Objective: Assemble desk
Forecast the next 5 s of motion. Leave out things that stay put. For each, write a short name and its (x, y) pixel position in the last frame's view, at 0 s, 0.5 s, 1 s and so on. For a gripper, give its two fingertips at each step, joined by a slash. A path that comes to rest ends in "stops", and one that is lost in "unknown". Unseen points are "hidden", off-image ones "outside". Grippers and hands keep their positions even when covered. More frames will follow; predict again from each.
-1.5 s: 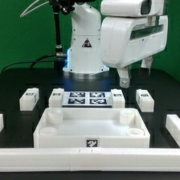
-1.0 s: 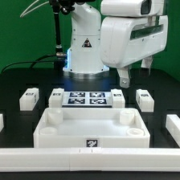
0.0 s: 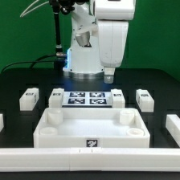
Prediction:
white square tabletop: (92, 129) (92, 129) (92, 129) (92, 129) (90, 128) (90, 128) (99, 131) (124, 135) stops
gripper: (109, 81)/(107, 71) (101, 88)/(100, 79) (90, 117)/(91, 105) (92, 119)/(93, 111) (92, 116)/(92, 114) (92, 116)/(92, 114) (104, 121)/(104, 120) (121, 123)/(120, 122) (121, 127)/(119, 119) (121, 130)/(118, 116) (122, 129)/(118, 115)

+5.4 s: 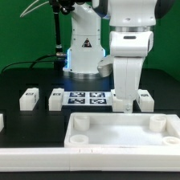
white table leg: (145, 100) (145, 100) (145, 100) (145, 100) (145, 100) (145, 100) (145, 100) (146, 101) (146, 101) (147, 92) (149, 84)
gripper: (128, 111)/(130, 100) (134, 107)/(146, 97) (139, 99)/(163, 94) (146, 99)/(173, 96) (142, 94)/(170, 92) (137, 95)/(164, 94) (137, 100)/(164, 99) (136, 103)/(161, 103) (143, 103)/(154, 103) (143, 102)/(155, 102) (144, 70)/(157, 69)

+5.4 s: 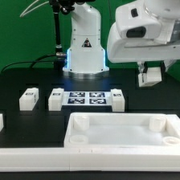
white table leg: (150, 77) (157, 65) (166, 63) (174, 67) (176, 78) (173, 94) (174, 105) (177, 111) (177, 113) (175, 113) (174, 113)
gripper: (147, 72)/(161, 71) (153, 46)/(169, 44) (150, 47)/(166, 45) (164, 36)/outside (167, 45)/outside (165, 64)/outside (166, 73)/outside (169, 82)/outside (177, 85)/outside (169, 85)/outside (166, 85)/outside

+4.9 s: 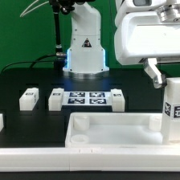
gripper: (166, 85)/outside (155, 84)/outside (161, 86)/outside (162, 89)/outside (172, 88)/outside (167, 87)/outside (167, 87)/(178, 89) (171, 87)/outside (163, 90)/outside (158, 93)/outside (166, 101)/outside

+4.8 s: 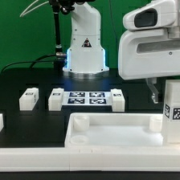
gripper: (163, 102)/outside (170, 101)/outside (168, 99)/outside (168, 99)/outside (158, 99)/outside (159, 100)/outside (168, 98)/outside (168, 97)/outside (177, 96)/outside (168, 96)/outside (161, 99)/outside

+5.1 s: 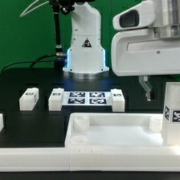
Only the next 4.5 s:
gripper: (158, 100)/outside (165, 100)/outside (165, 100)/outside (172, 98)/outside (177, 97)/(178, 103) (176, 93)/outside (176, 71)/outside (175, 71)/outside (169, 69)/outside (162, 72)/outside

